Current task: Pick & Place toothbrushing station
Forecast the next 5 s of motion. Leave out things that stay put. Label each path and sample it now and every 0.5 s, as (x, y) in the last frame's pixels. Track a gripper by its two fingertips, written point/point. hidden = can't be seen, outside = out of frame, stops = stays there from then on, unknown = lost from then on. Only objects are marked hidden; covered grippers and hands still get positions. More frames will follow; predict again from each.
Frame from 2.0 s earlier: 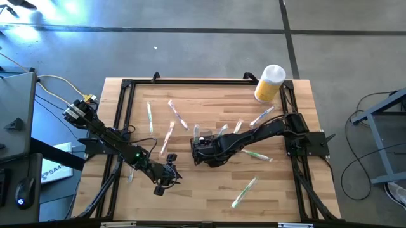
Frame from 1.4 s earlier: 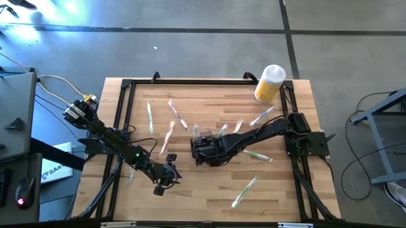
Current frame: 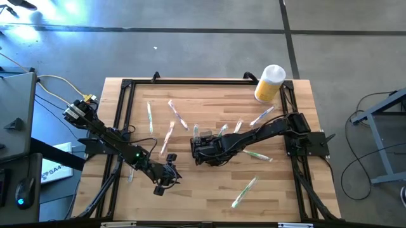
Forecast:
robot's right gripper: (211, 139)/(203, 140) (209, 140)/(202, 140) (208, 139)/(200, 140) (208, 138)/(200, 138) (206, 138)/(199, 138) (205, 138)/(198, 139) (204, 140)/(196, 141) (203, 141)/(196, 141) (203, 141)/(196, 141) (202, 135)/(195, 135) (228, 117)/(228, 111)

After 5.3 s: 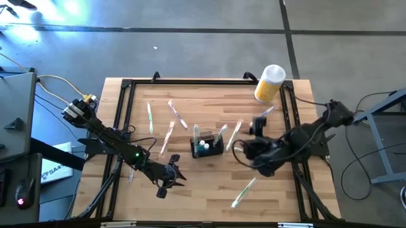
wrapped pink toothbrush: (167, 139) (167, 139) (167, 139) (167, 139) (167, 139) (167, 139) (167, 139) (168, 140) (170, 141) (172, 144) (173, 145)
robot's left gripper: (187, 181)/(185, 186) (189, 176)/(188, 181) (175, 149)/(177, 153) (172, 136)/(174, 140) (169, 135)/(172, 137) (169, 135)/(172, 137) (168, 137)/(171, 139) (168, 138)/(168, 138) (171, 137)/(171, 137) (172, 137)/(172, 137) (174, 139)/(174, 139)
robot's right gripper: (241, 143)/(241, 133) (253, 155)/(254, 146) (253, 157)/(256, 148) (254, 170)/(256, 162) stops

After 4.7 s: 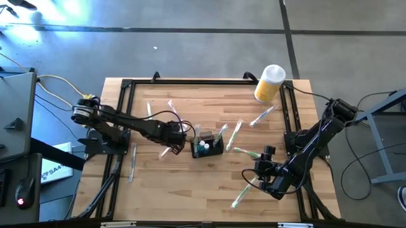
wrapped pink toothbrush: (173, 145) (173, 145) (173, 145) (173, 145) (172, 143) (175, 141) (189, 150) (210, 166) (212, 166) (216, 164) (224, 151)
robot's left gripper: (171, 138)/(171, 138) (174, 139)/(174, 140) (171, 139)/(177, 144) (170, 141)/(175, 146) (171, 142)/(172, 143) (168, 139)/(168, 139) (184, 149)/(184, 149) (212, 165)/(212, 165) (217, 166)/(217, 166) (217, 164)/(216, 166) (215, 154)/(215, 167)
robot's right gripper: (252, 168)/(254, 159) (252, 168)/(253, 160) (252, 168)/(253, 160) (252, 169)/(253, 160) (252, 169)/(253, 160) (248, 167)/(249, 158) (242, 147)/(248, 140) (224, 167)/(226, 157) (219, 172)/(220, 161) (218, 168)/(218, 167) (225, 156)/(225, 156)

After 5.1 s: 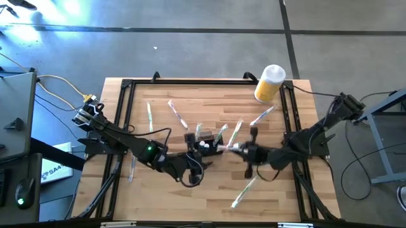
wrapped pink toothbrush: (226, 148) (224, 142) (222, 139) (218, 140) stops
robot's left gripper: (212, 148)/(214, 160) (204, 143)/(207, 154) (202, 142)/(205, 153) (201, 142)/(205, 153) (201, 143)/(204, 154) (201, 143)/(204, 154) (200, 142)/(203, 153) (197, 143)/(201, 153) (197, 146)/(200, 157) (197, 145)/(199, 155) (200, 139)/(203, 149)
robot's right gripper: (228, 149)/(228, 148) (223, 133)/(223, 132) (219, 136)/(219, 136) (217, 136)/(217, 136) (218, 136)/(219, 135) (219, 141)/(220, 137) (225, 142)/(227, 136) (252, 148)/(254, 143) (244, 153)/(245, 148) stops

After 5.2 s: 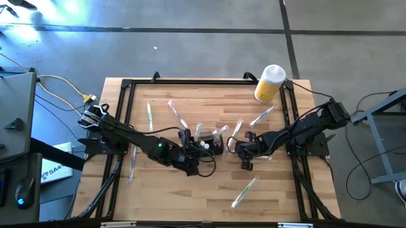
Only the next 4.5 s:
wrapped green toothbrush: (252, 155) (262, 158) (250, 163) (241, 169) (235, 169) (234, 169) (232, 169) (224, 169) (208, 162) (193, 153)
robot's left gripper: (200, 142)/(203, 152) (199, 148)/(201, 159) (196, 147)/(198, 159) (217, 161)/(217, 173) (235, 162)/(233, 175) (235, 160)/(232, 173) (235, 162)/(233, 170) (233, 167)/(233, 167) (214, 167)/(214, 167) (197, 142)/(197, 142)
robot's right gripper: (241, 152)/(241, 151) (248, 157)/(248, 157) (240, 161)/(240, 161) (234, 169)/(234, 169) (231, 172)/(231, 172) (229, 172)/(229, 171) (228, 171)/(228, 171) (226, 169)/(226, 163) (235, 163)/(239, 150) (234, 165)/(237, 151)

